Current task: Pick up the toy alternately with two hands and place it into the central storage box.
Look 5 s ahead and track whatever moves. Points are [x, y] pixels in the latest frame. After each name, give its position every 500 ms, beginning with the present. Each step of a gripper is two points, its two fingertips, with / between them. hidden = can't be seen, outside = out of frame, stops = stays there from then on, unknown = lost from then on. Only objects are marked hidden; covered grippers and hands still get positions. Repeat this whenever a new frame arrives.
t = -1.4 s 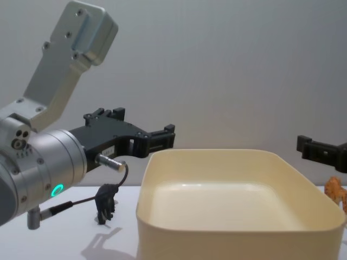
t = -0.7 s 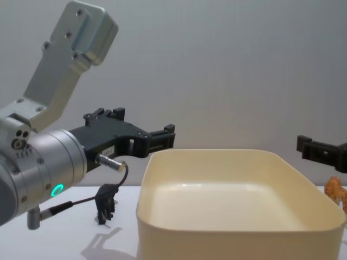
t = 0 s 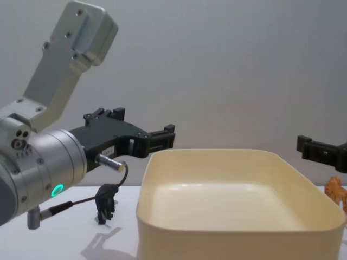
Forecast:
black toy panther: [106, 202] [106, 202] [106, 202] [106, 202] [106, 202] [106, 202] [106, 202] [106, 202] [106, 202] [106, 200] [105, 192]
left gripper: [120, 112]/[171, 130] [107, 127]/[158, 140] [94, 142]/[145, 151] [81, 158]/[132, 161] [79, 170]/[129, 175] [76, 182]/[127, 188] [74, 194]/[125, 201] [74, 196]/[124, 202] [82, 193]/[127, 196] [94, 192]/[120, 194] [98, 184]/[115, 186]

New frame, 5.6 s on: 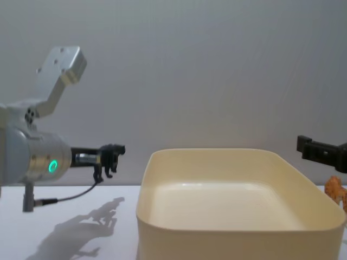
black toy panther: [108, 160] [134, 139] [173, 161] [189, 212] [191, 215] stops
orange spotted toy leopard: [339, 195] [339, 195] [339, 195] [339, 195] [339, 195] [339, 195] [339, 195] [339, 195] [338, 195] [325, 194] [331, 191]
left gripper: [105, 153]/[117, 155] [131, 134]/[142, 136] [157, 120]/[181, 123] [183, 114]/[218, 118] [200, 112]/[233, 118] [204, 112]/[237, 118] stops
right gripper: [300, 142]/[346, 136] [300, 142]/[346, 136] [300, 142]/[346, 136] [301, 142]/[346, 136] [301, 142]/[346, 136] outside outside [336, 189]/[346, 186] [328, 202]/[346, 198] [320, 201]/[341, 198] [327, 198]/[339, 195]

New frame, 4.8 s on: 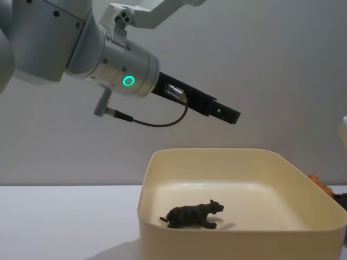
orange spotted toy leopard: [323, 194] [339, 187] [336, 154] [313, 126] [301, 151] [292, 188] [286, 211] stops
right gripper: [320, 200]/[334, 198] [334, 195]/[345, 193] [329, 163]/[342, 161] [306, 136]/[321, 134] [294, 129]/[319, 127] [285, 126]/[322, 124] [302, 125]/[333, 122] [336, 125]/[346, 122] outside outside outside

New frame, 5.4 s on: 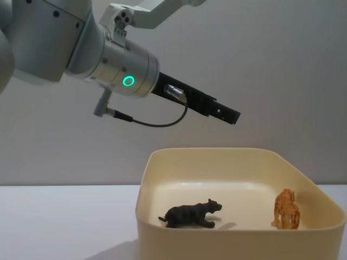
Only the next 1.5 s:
yellow toy sheep: hidden hidden [342, 123] [301, 113]
right gripper: outside outside [332, 123]/[345, 121] [290, 112]/[303, 109]

